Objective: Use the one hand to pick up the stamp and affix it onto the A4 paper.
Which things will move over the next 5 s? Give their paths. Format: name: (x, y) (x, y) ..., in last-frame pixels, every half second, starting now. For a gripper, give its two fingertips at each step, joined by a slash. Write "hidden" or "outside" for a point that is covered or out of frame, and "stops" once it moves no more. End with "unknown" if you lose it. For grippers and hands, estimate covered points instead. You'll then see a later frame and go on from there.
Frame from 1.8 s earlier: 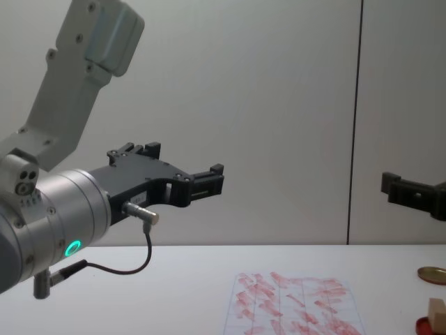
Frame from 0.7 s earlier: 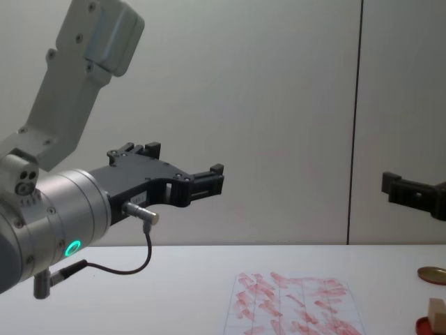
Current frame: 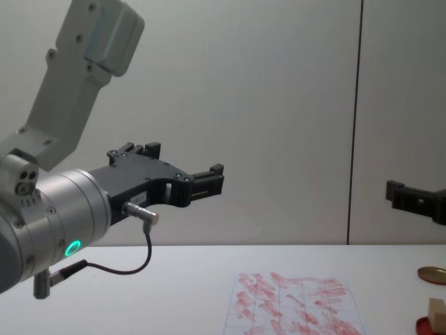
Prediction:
wooden block stamp: (438, 315) (438, 315) (438, 315) (438, 315) (438, 315) (438, 315) (438, 315) (439, 316) (440, 317) (440, 318) (437, 304)
right gripper: (391, 188)/(445, 174) (408, 210)/(445, 199) (415, 236)/(445, 229) (422, 262)/(445, 258) (413, 277)/(445, 275) (404, 292)/(445, 291) (411, 299)/(445, 299) (422, 303)/(445, 302) (427, 304)/(445, 303) (427, 305)/(445, 304) (424, 291)/(443, 291)

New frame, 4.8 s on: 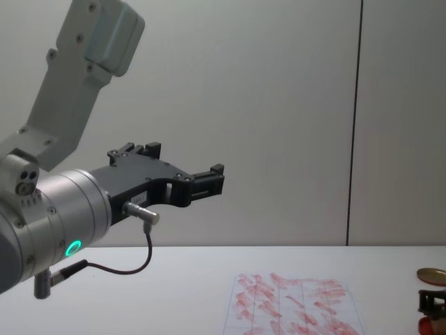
wooden block stamp: (440, 318) (432, 284) (423, 249) (398, 244) (380, 290) (372, 324) (366, 334) (364, 334) (364, 334) (367, 334) (374, 303)
right gripper: (427, 305)/(445, 304) (420, 271)/(439, 270) (412, 236)/(431, 236) (388, 231)/(408, 231) (370, 275)/(390, 275) (362, 312)/(381, 312) (355, 333)/(376, 333) (353, 334)/(374, 334) (353, 334)/(374, 334) (356, 330)/(376, 330) (363, 293)/(383, 293)

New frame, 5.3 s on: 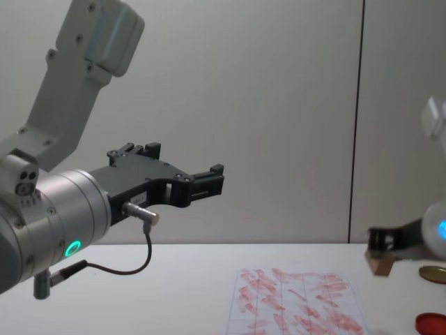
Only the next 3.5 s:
wooden block stamp: (380, 258) (436, 244) (440, 275) (445, 307) (443, 313) stops
right gripper: (371, 243)/(390, 244) (428, 228)/(445, 228) (435, 259)/(445, 259) (441, 290)/(445, 290) (418, 290)/(445, 290) (404, 269)/(445, 268) (411, 231)/(445, 229) (424, 208)/(445, 202)

